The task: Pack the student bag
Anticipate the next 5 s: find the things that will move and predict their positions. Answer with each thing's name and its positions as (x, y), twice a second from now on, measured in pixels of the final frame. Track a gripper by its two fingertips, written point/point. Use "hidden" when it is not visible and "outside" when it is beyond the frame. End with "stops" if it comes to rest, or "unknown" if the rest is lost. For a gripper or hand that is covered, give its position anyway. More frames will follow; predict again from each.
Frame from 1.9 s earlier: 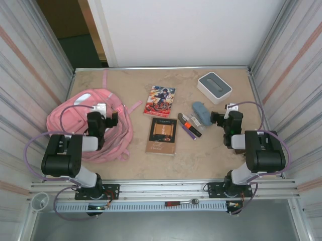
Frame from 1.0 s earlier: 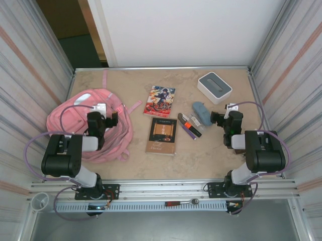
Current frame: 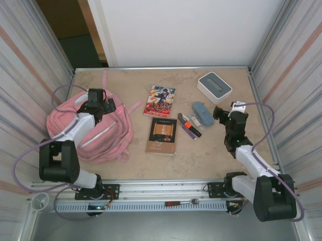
pink backpack: (91, 126) (91, 126) (98, 121) (105, 116) (118, 105) (117, 104) (111, 106) (114, 107) (126, 109) (138, 107) (142, 103)
colorful comic book: (160, 101) (160, 101) (160, 101) (160, 101) (160, 101) (160, 101) (160, 101) (162, 100) (165, 100) (170, 98) (174, 97)
brown and black book: (162, 136) (162, 136) (162, 136) (162, 136) (162, 136) (162, 136) (162, 136) (173, 137) stops
purple marker: (188, 131) (188, 131) (188, 131) (188, 131) (188, 131) (188, 131) (188, 131) (194, 137) stops
orange and black highlighter: (193, 130) (193, 130) (193, 130) (193, 130) (193, 130) (193, 130) (193, 130) (197, 130) (200, 130) stops
robot's left gripper: (94, 109)/(110, 104) (95, 109)/(109, 105) (100, 109)/(103, 107) (111, 102)/(113, 102) (129, 93)/(130, 94) (126, 97)/(127, 98) (115, 101)/(116, 101) (124, 107)/(125, 108) (133, 105)/(133, 106) (150, 107)/(151, 107) (153, 101)/(154, 102)
robot's right gripper: (220, 106)/(238, 111) (217, 105)/(235, 109) (215, 104)/(233, 109) (216, 105)/(233, 111) (209, 104)/(226, 109) (175, 105)/(189, 104) (147, 123)/(155, 123) (164, 123)/(172, 123) (173, 109)/(181, 111) (173, 105)/(183, 110) (174, 109)/(184, 115)

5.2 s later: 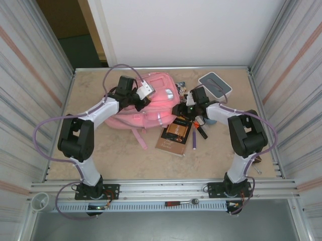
pink backpack: (142, 101) (136, 97) (139, 94) stops
robot's left gripper: (150, 100)/(151, 101) (124, 104)/(137, 107) (132, 131)/(138, 133) (140, 126)/(143, 128) (143, 125)/(147, 127) (146, 125)/(148, 126) (146, 126)/(147, 126) (144, 128)/(144, 128) (141, 127)/(144, 129) (136, 127)/(141, 129) (136, 129)/(143, 131)
robot's right gripper: (172, 113)/(177, 116) (170, 107)/(170, 107) (175, 99)/(175, 99) (174, 101)/(174, 101) (174, 100)/(174, 100) (174, 99)/(174, 99) (175, 101)/(175, 101) (176, 98)/(176, 98) (168, 114)/(175, 117) (153, 119)/(161, 125) (158, 116)/(158, 117)

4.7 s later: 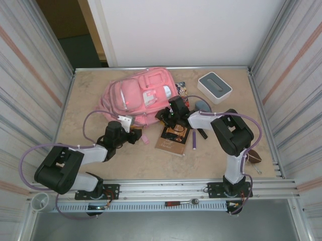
robot's left gripper: (136, 127)/(142, 130) (136, 129)/(143, 131) (130, 125)/(139, 127) (128, 127)/(137, 128) (135, 129)/(143, 132) (140, 124)/(145, 127) (144, 121)/(147, 123) (145, 118)/(148, 120) (147, 118)/(148, 118) (146, 120)/(146, 120) (140, 120)/(142, 121)
robot's right gripper: (157, 117)/(160, 120) (155, 113)/(159, 117) (159, 119)/(169, 110) (158, 119)/(159, 116) (159, 111)/(159, 111) stops

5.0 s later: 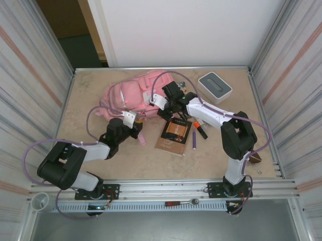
robot's left gripper: (140, 120)/(142, 121) (136, 118)/(144, 122) (134, 116)/(141, 119) (133, 115)/(141, 118) (132, 114)/(140, 118) (135, 111)/(140, 114) (133, 113)/(139, 116) (131, 119)/(142, 123) (133, 121)/(141, 123) (134, 125)/(141, 127) (140, 128)/(146, 130)

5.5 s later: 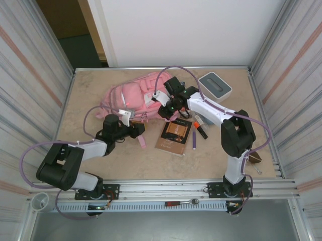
pink backpack: (138, 97) (138, 97) (138, 97) (139, 97) (139, 97) (140, 96) (140, 96) (141, 97) (142, 97) (143, 97) (145, 98)
robot's left gripper: (142, 123)/(146, 125) (145, 122)/(145, 122) (134, 123)/(134, 123) (130, 125)/(130, 125) (133, 126)/(134, 127) (138, 128)/(138, 128) (139, 129)/(139, 129) (131, 127)/(132, 127) (132, 128)/(132, 128) (132, 127)/(133, 127) (123, 124)/(123, 124)
robot's right gripper: (160, 114)/(160, 114) (160, 114)/(160, 114) (160, 112)/(160, 112) (162, 111)/(162, 111) (161, 105)/(161, 104) (158, 113)/(170, 110) (153, 112)/(160, 117) (162, 111)/(162, 111) (164, 107)/(174, 104) (146, 124)/(149, 113) (151, 117)/(151, 116)

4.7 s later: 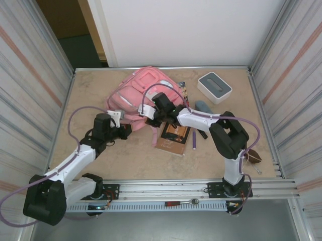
pink backpack: (143, 97) (146, 98) (148, 99) (150, 101) (153, 103) (154, 106) (154, 107) (155, 108) stops
robot's left gripper: (132, 127)/(132, 127) (123, 125)/(124, 125) (131, 129)/(131, 129) (127, 128)/(128, 128) (121, 128)/(121, 128) (129, 131)/(129, 131) (129, 131)/(129, 131) (118, 127)/(118, 127) (121, 125)/(121, 125) (126, 127)/(126, 127) (126, 128)/(126, 128)
robot's right gripper: (146, 120)/(147, 117) (155, 117)/(155, 115) (143, 124)/(145, 113) (143, 123)/(143, 122) (154, 121)/(154, 120) (142, 126)/(145, 115) (139, 128)/(140, 127) (147, 127)/(147, 127) (150, 126)/(153, 121) (136, 114)/(142, 108) (135, 116)/(140, 110)

